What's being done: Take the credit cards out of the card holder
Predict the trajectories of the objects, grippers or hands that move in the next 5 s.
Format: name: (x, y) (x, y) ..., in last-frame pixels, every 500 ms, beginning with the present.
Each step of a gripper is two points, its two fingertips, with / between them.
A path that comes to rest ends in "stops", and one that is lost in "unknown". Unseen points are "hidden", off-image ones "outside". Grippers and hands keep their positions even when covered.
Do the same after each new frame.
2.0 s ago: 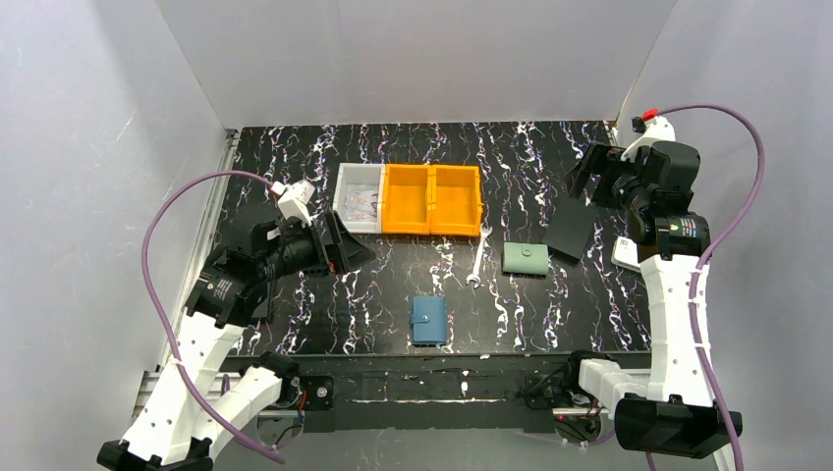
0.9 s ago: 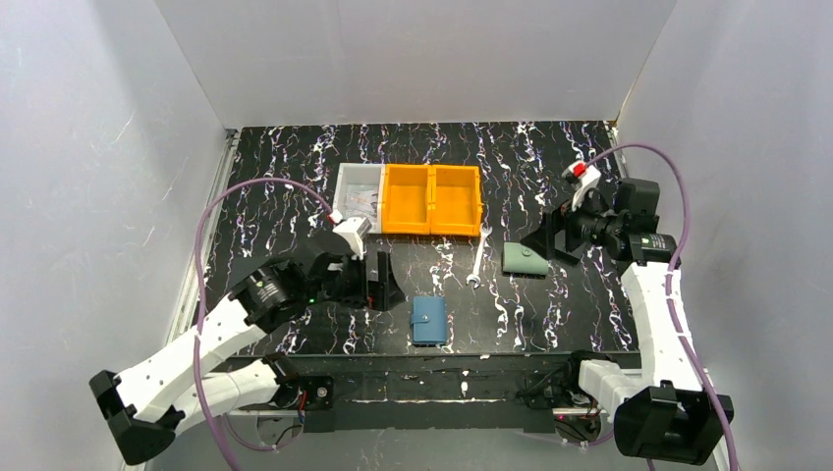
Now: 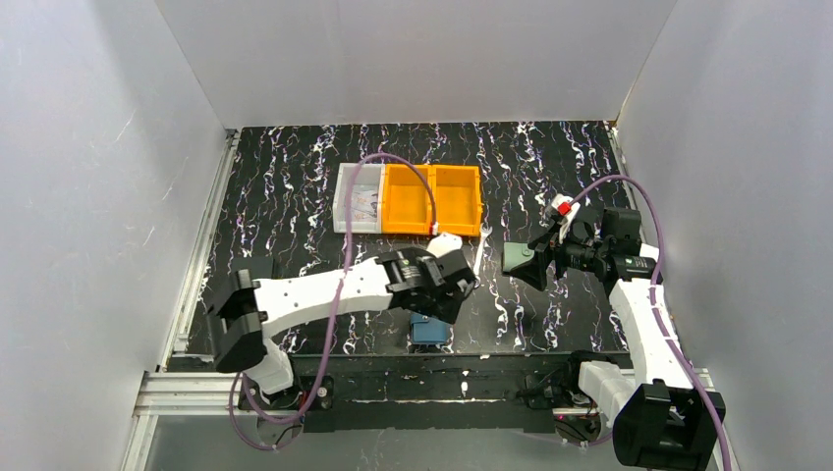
left gripper: (440, 314)/(429, 314) (436, 323)/(426, 321) (435, 324)/(424, 321) (433, 324)/(423, 321) (431, 324)/(421, 321) (425, 324)/(416, 321) (422, 321)/(414, 319) (422, 321)/(414, 319) (422, 321)/(414, 318) (421, 316)/(414, 314) (415, 311)/(411, 314)
right gripper: (525, 248)/(509, 273) (525, 248)/(509, 273) (525, 248)/(509, 273) (525, 248)/(509, 273) (525, 248)/(509, 273) (526, 248)/(509, 274) (525, 249)/(509, 276) (525, 250)/(509, 277) (524, 250)/(509, 277) (523, 253)/(507, 280) (512, 259)/(501, 289)

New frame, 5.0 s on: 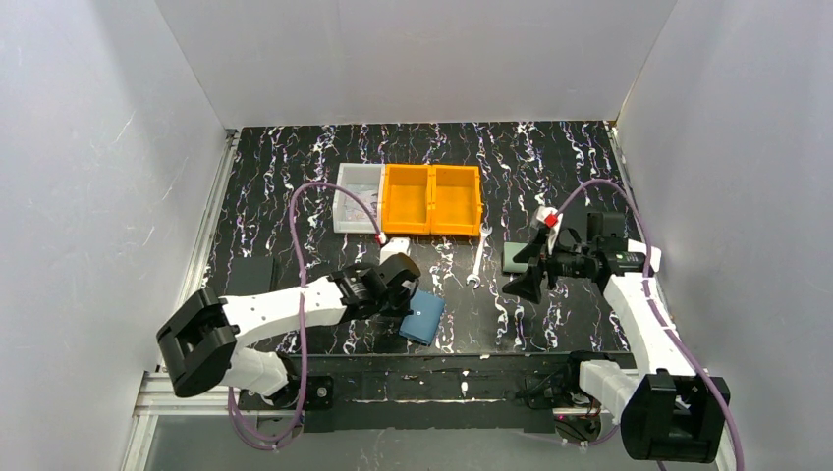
blue card holder: (422, 317) (423, 317) (442, 319) (446, 314) (448, 312) (447, 312) (443, 309) (438, 306) stops
left gripper: (415, 311)/(411, 314) (413, 306)/(409, 310) (433, 299)/(429, 301) (437, 286)/(433, 289) (438, 280)/(434, 284) (435, 284)/(432, 288) (415, 286)/(411, 290) (392, 288)/(388, 293) (379, 292)/(372, 299) (412, 294)/(404, 301) (440, 298)/(431, 304)
right gripper: (513, 259)/(501, 289) (476, 280)/(480, 315) (465, 291)/(470, 319) (466, 291)/(469, 320) (478, 284)/(473, 312) (478, 277)/(475, 314) (479, 274)/(476, 313) (482, 273)/(479, 310) (490, 271)/(486, 308) (494, 271)/(489, 308) (498, 272)/(493, 306)

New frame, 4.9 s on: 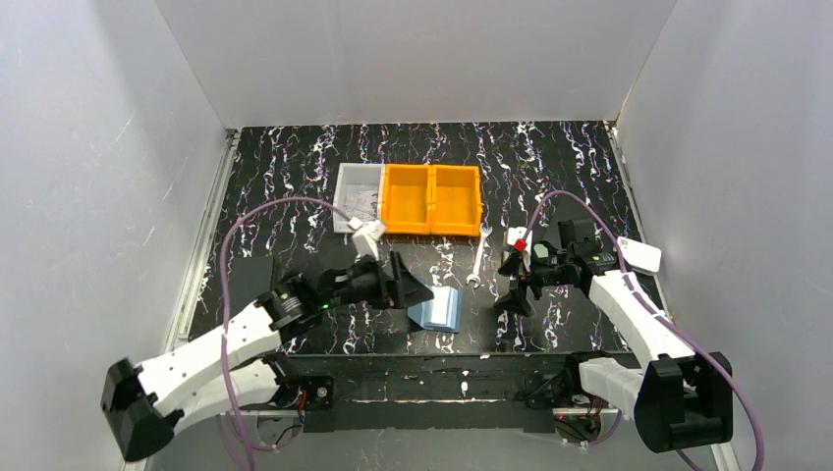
left gripper: (435, 295)/(427, 302) (453, 304)/(442, 309) (451, 310)/(438, 310) (449, 314)/(434, 311) (444, 313)/(429, 311) (427, 310)/(414, 308) (409, 307)/(399, 308) (418, 298)/(411, 302) (445, 303)/(436, 305) (452, 317)/(440, 315) (448, 316)/(437, 314)

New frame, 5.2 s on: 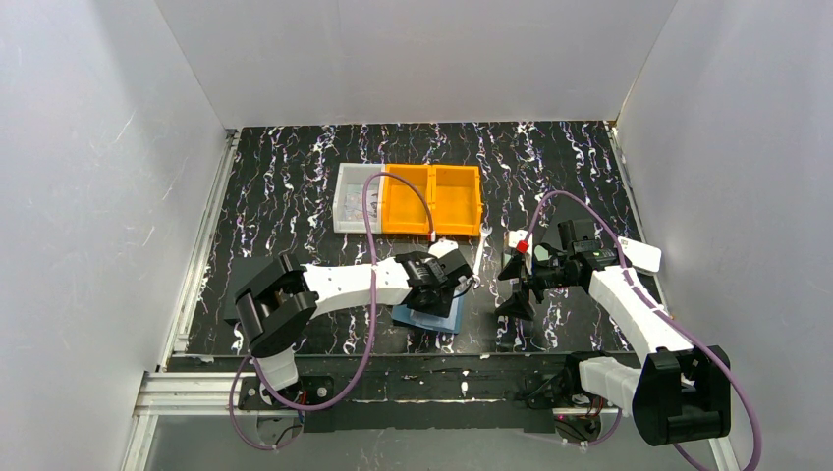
left gripper: (446, 316)/(435, 314) (429, 315)/(416, 312) (423, 314)/(411, 315) (423, 313)/(412, 318) (424, 315)/(411, 324) (424, 317)/(408, 332) (421, 314)/(407, 333) stops
right gripper: (497, 277)/(493, 312) (497, 278)/(493, 313) (479, 283)/(479, 309) (457, 288)/(460, 304) (439, 291)/(446, 301) (431, 294)/(436, 303) (425, 298)/(428, 307) (439, 300)/(442, 311) (449, 299)/(452, 310) (443, 299)/(447, 309) (436, 297)/(440, 307)

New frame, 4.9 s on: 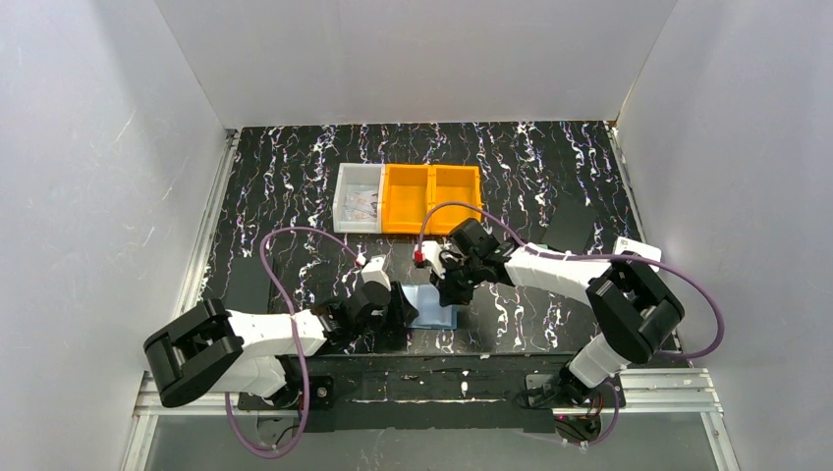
left gripper: (418, 312)/(405, 331) (421, 315)/(407, 328) (425, 316)/(411, 329) (422, 307)/(404, 328) (440, 317)/(420, 335) (439, 319)/(422, 337) (435, 317)/(423, 336) (428, 315)/(416, 335) (419, 313)/(407, 332) (418, 319)/(403, 332) (417, 322)/(399, 334)
right gripper: (437, 297)/(441, 307) (431, 297)/(434, 307) (431, 297)/(433, 307) (431, 297)/(433, 307) (431, 297)/(433, 307) (433, 297)/(435, 307) (433, 297)/(436, 307) (434, 297)/(436, 307) (436, 299)/(437, 308) (434, 299)/(435, 307) (421, 297)/(422, 305)

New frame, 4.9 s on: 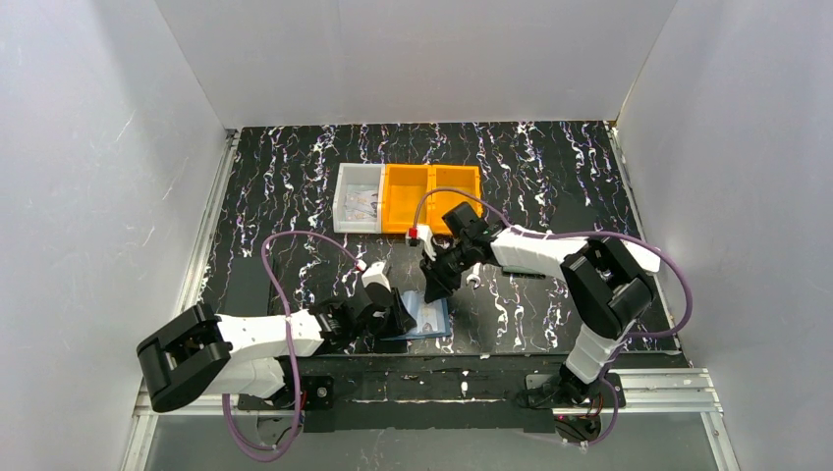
left gripper: (416, 323)/(400, 334) (418, 320)/(397, 334) (399, 322)/(378, 341) (403, 327)/(383, 341) (410, 324)/(391, 336) (418, 320)/(399, 331) stops
right gripper: (424, 295)/(426, 303) (409, 301)/(410, 310) (395, 305)/(396, 314) (390, 302)/(392, 311) (395, 292)/(397, 301) (432, 303)/(432, 312) (430, 301)/(430, 307) (431, 303)/(431, 309) stops

